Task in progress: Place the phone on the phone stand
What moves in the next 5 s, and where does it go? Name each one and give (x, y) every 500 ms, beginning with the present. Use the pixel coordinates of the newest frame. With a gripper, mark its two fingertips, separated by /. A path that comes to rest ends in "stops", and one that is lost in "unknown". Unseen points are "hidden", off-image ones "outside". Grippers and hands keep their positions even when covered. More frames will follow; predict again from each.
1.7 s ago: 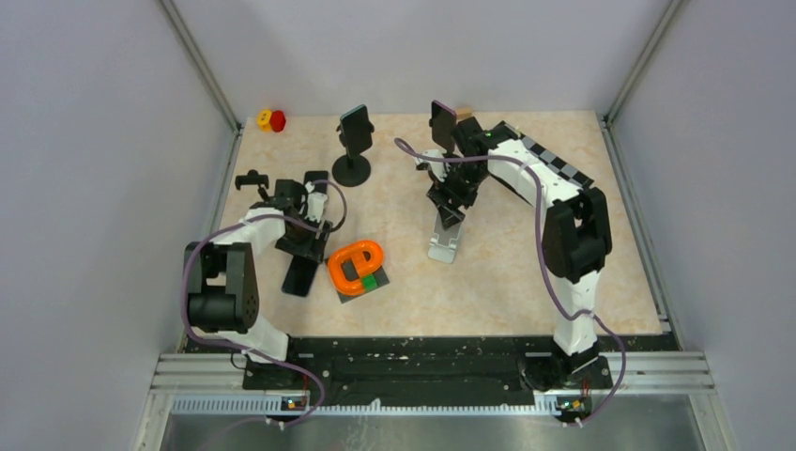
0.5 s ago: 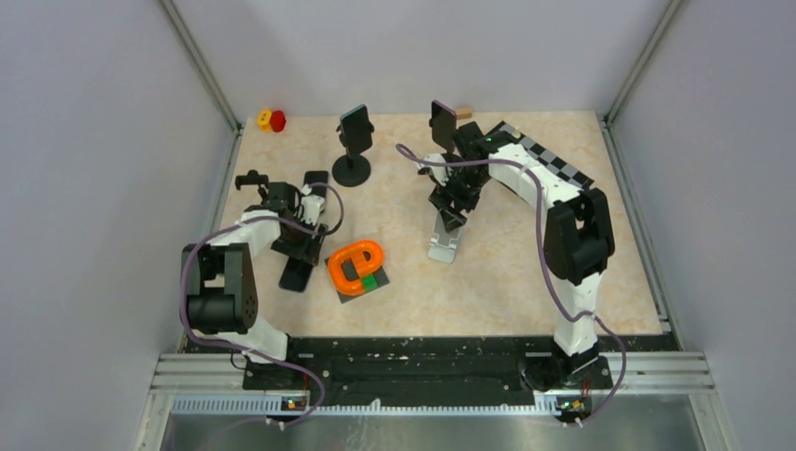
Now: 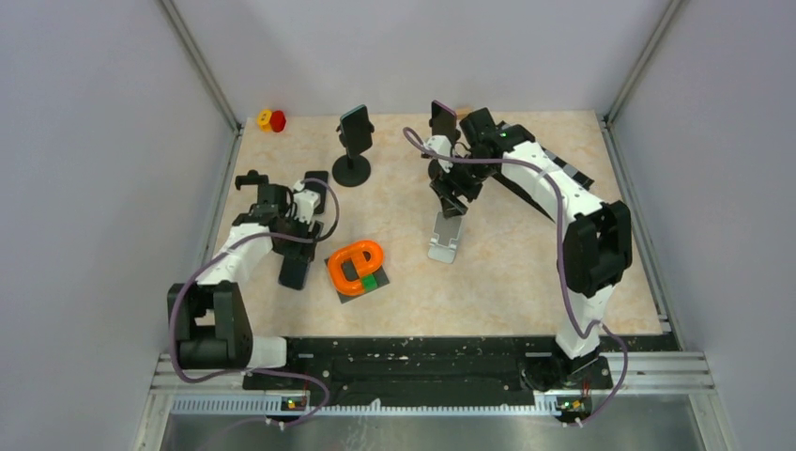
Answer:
black smartphone: (296, 264) (295, 259) (294, 259) (294, 259) (293, 259) (293, 259) (296, 258) (318, 248) (356, 231) (374, 227) (379, 226)
left gripper: (281, 252)/(312, 258) (286, 246)/(312, 256) (285, 245)/(311, 257) (284, 245)/(310, 259) (283, 245)/(308, 260) (283, 246)/(308, 260) (286, 246)/(311, 258) (309, 237)/(332, 252) (345, 225)/(366, 241) (363, 221)/(384, 238) (367, 221)/(390, 237)
right gripper: (446, 217)/(465, 209) (437, 208)/(458, 205) (437, 210)/(458, 206) (438, 213)/(459, 208) (439, 216)/(459, 209) (438, 214)/(458, 209) (434, 211)/(455, 207) (414, 202)/(440, 200) (395, 190)/(420, 195) (390, 192)/(408, 204) (387, 199)/(404, 211)

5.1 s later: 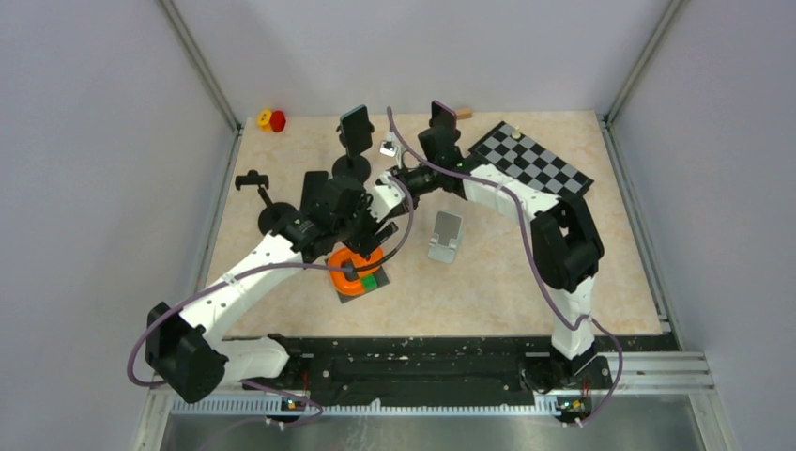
black smartphone: (379, 225) (400, 224) (421, 223) (433, 221) (442, 219) stops
left gripper: (368, 221)/(391, 237) (363, 240)/(388, 238) (358, 259)/(386, 240) (363, 265)/(390, 242) (370, 267)/(395, 244) stops
right gripper: (387, 201)/(403, 212) (408, 202)/(421, 216) (429, 204)/(439, 220) (438, 202)/(448, 218) (444, 199)/(455, 214) (446, 199)/(456, 215) (446, 201)/(456, 217) (447, 201)/(457, 217) (448, 200)/(458, 217) (446, 195)/(458, 221) (458, 203)/(461, 235)

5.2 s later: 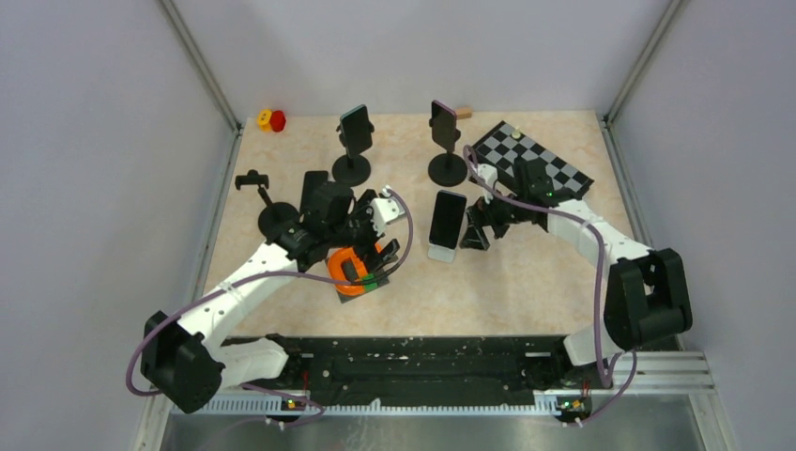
black smartphone: (448, 219) (448, 219) (448, 219) (448, 219) (446, 217) (435, 204) (425, 191) (411, 182) (402, 178) stops
silver phone stand: (445, 237) (445, 237) (445, 237) (445, 237) (444, 235) (433, 224) (423, 212) (411, 203) (403, 198) stops
left gripper: (372, 268)/(397, 244) (374, 269)/(398, 245) (375, 270)/(399, 245) (376, 270)/(400, 245) (375, 270)/(400, 245) (373, 268)/(399, 243) (371, 265)/(397, 242) (368, 262)/(394, 238) (367, 261)/(393, 236) (366, 260)/(393, 235) (361, 257)/(387, 230)
right gripper: (470, 214)/(464, 247) (470, 219)/(454, 242) (466, 218)/(450, 240) (463, 217)/(446, 238) (460, 213)/(442, 233) (449, 201)/(432, 220) (438, 189)/(422, 208) (424, 181)/(409, 198) (416, 179)/(402, 194) (412, 178)/(398, 193) (414, 188)/(405, 202)

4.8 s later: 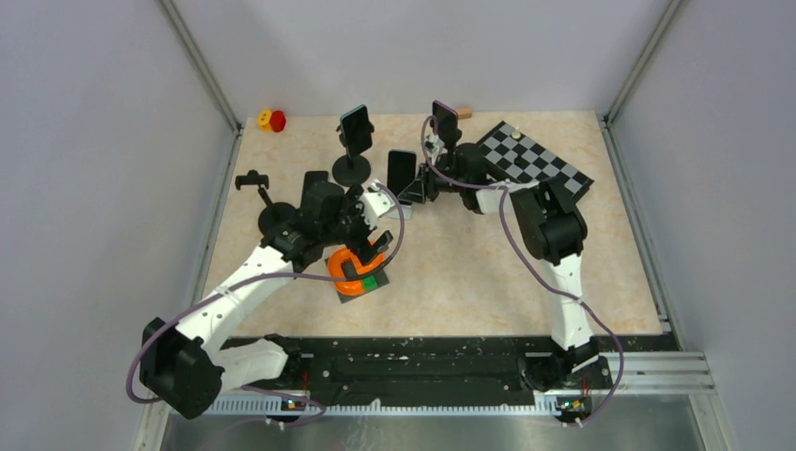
black round-base clamp stand: (269, 206) (269, 206) (269, 206) (269, 206) (269, 206) (269, 206) (266, 204) (264, 203) (269, 205) (307, 204) (379, 224)
left gripper: (364, 260)/(392, 235) (354, 248)/(377, 219) (344, 236)/(363, 203) (329, 225)/(343, 189) (306, 213)/(316, 175) (266, 195)/(276, 158) (248, 190)/(257, 159) (239, 187)/(247, 164) (243, 188)/(251, 168) (274, 188)/(279, 168) (354, 200)/(361, 185)
right gripper: (414, 181)/(400, 197) (415, 203)/(415, 214) (415, 225)/(430, 232) (423, 230)/(445, 236) (435, 221)/(458, 229) (441, 220)/(465, 229) (441, 222)/(466, 231) (440, 224)/(466, 233) (441, 225)/(468, 234) (443, 225)/(469, 234) (482, 202)/(503, 217)

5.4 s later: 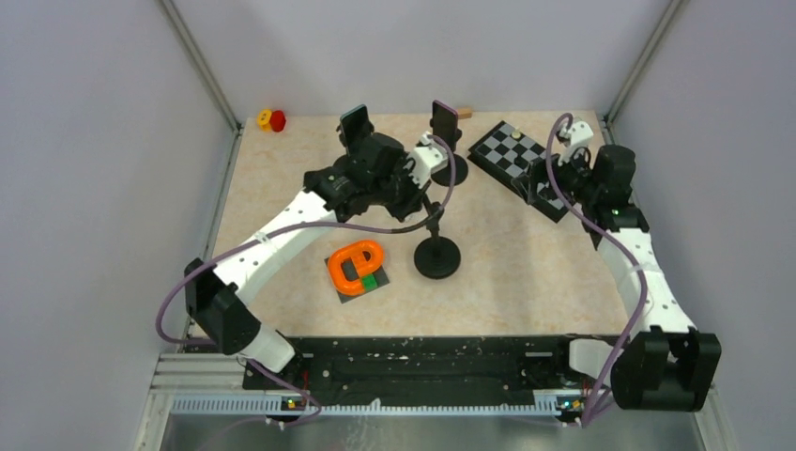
black round-base clamp stand: (435, 240) (451, 243) stops
black smartphone: (315, 192) (315, 192) (315, 192) (315, 192) (315, 192) (315, 192) (315, 192) (315, 192) (312, 194) (302, 204) (296, 214)
left gripper: (418, 211)/(428, 198) (440, 218)/(451, 204) (442, 239)/(467, 217) (400, 231)/(430, 214) (350, 216)/(382, 207) (301, 201)/(334, 201) (298, 193)/(332, 194) (299, 190)/(331, 192) (298, 192)/(325, 195) (289, 202)/(317, 205) (282, 211)/(311, 213)
right gripper: (515, 182)/(531, 203) (517, 194)/(531, 217) (515, 198)/(529, 220) (514, 199)/(528, 222) stops

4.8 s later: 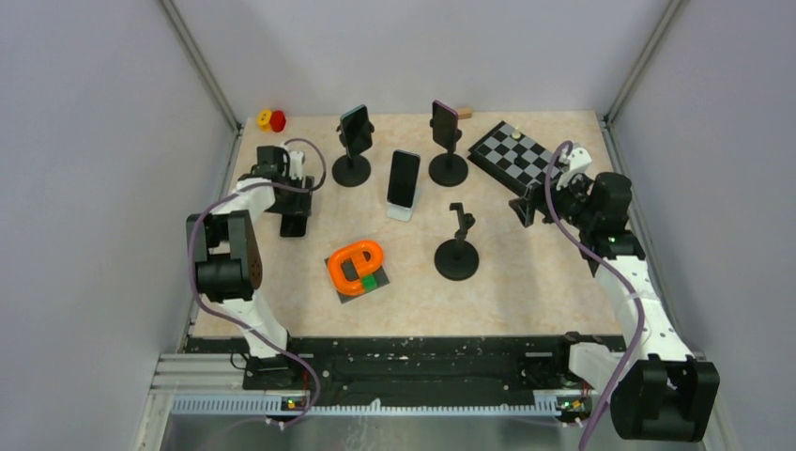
black smartphone: (295, 214) (306, 214) (349, 216) (375, 219) (391, 218) (393, 215) (395, 216) (399, 217) (407, 214) (408, 225) (409, 228)
left gripper: (281, 211)/(310, 213) (293, 210)/(321, 215) (339, 208)/(361, 223) (365, 211)/(385, 227) (380, 213)/(400, 229) (382, 211)/(402, 227) (382, 215)/(403, 228) (369, 247)/(397, 225) (362, 241)/(388, 222) (380, 232)/(410, 227) (388, 225)/(414, 235)
right gripper: (510, 202)/(526, 227) (506, 202)/(524, 226) (485, 195)/(505, 218) (436, 186)/(454, 201) (409, 183)/(424, 197) (406, 183)/(419, 198) (407, 187)/(420, 201) (409, 197)/(422, 208) (421, 194)/(421, 211) (428, 203)/(426, 220) (429, 206)/(427, 222)

